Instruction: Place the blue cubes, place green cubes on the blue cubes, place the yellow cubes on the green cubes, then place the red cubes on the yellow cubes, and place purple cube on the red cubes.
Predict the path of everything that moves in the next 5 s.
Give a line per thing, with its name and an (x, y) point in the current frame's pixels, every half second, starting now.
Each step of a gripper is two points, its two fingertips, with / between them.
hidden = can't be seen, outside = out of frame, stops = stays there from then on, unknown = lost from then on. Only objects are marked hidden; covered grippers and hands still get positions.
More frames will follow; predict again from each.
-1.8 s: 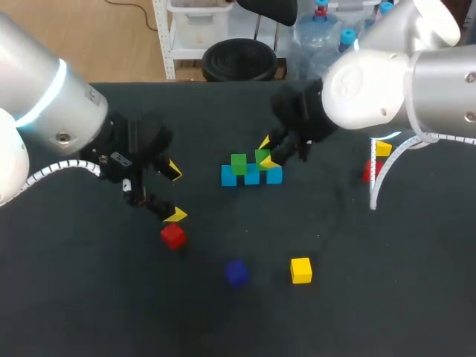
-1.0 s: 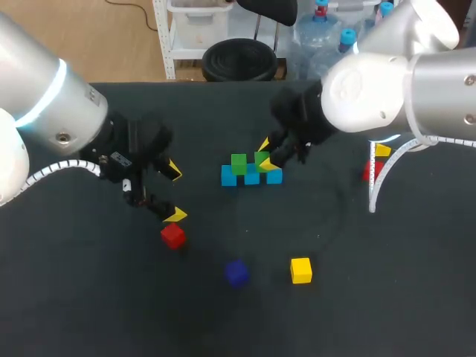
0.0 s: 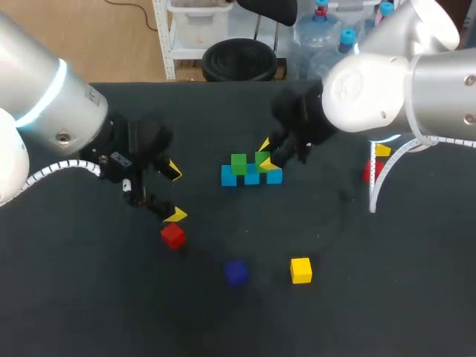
robot's right gripper: (264, 166)/(263, 155) (264, 167)/(263, 155) (263, 167)/(263, 156) (264, 167)/(263, 156) (264, 169)/(263, 155) (266, 171)/(264, 140) (290, 159)/(291, 126) (328, 159)/(330, 124) (353, 168)/(358, 133) stops

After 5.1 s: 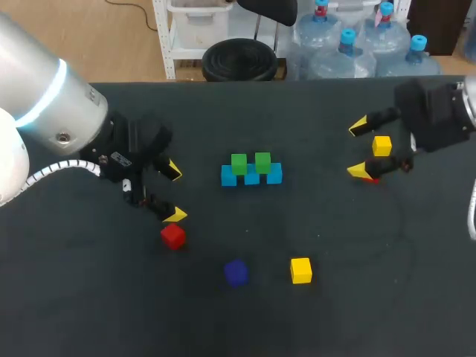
yellow cube: (301, 271) (301, 271) (301, 271) (301, 271) (301, 270) (301, 268) (301, 266) (309, 223) (288, 198) (267, 172) (252, 155)
robot's right gripper: (351, 170)/(353, 133) (351, 196)/(352, 157) (346, 248)/(339, 206) (322, 280)/(314, 236) (310, 290)/(302, 246) (307, 285)/(302, 255) (306, 273)/(303, 258) (313, 231)/(311, 216) (303, 186)/(300, 171) (272, 168)/(270, 155) (255, 160)/(255, 147)

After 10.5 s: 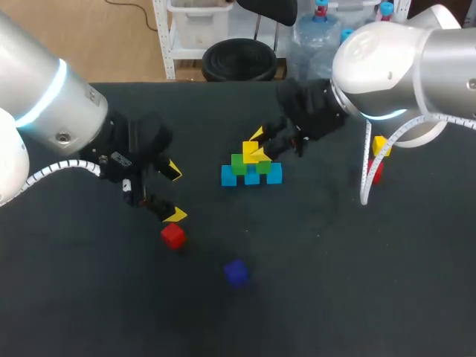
robot's right gripper: (254, 157)/(253, 144) (254, 155)/(253, 137) (282, 144)/(280, 111) (340, 134)/(336, 99) (371, 137)/(368, 103) (394, 144)/(390, 110) (394, 149)/(389, 116) (393, 155)/(387, 124) (388, 156)/(384, 134) (383, 151)/(381, 140) (384, 142)/(382, 131)

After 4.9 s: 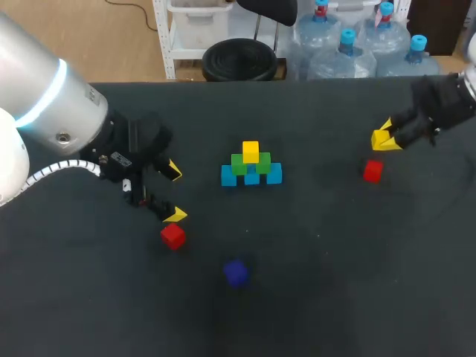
yellow cube: (381, 140) (370, 126) (332, 133) (306, 139) (288, 143) (278, 145) (273, 146) (270, 147) stops
robot's right gripper: (383, 146)/(381, 136) (373, 132)/(371, 121) (336, 139)/(334, 128) (307, 144)/(306, 133) (289, 149)/(289, 138) (280, 150)/(279, 139) (275, 152)/(274, 141) (271, 153)/(270, 142) stops

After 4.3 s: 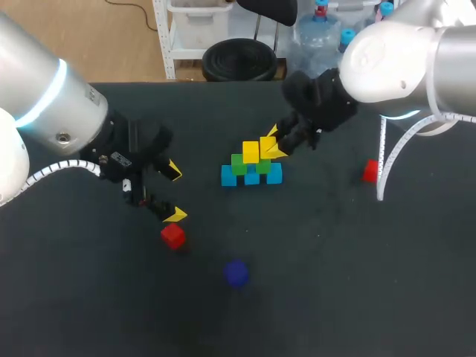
robot's right gripper: (271, 153)/(270, 142) (270, 155)/(270, 144) (270, 156)/(269, 145) (270, 156)/(269, 146) (269, 157)/(269, 146) (269, 157)/(268, 146) (269, 161)/(269, 140) (278, 161)/(277, 132) (288, 151)/(288, 142) (285, 148)/(285, 148) (282, 149)/(282, 148)

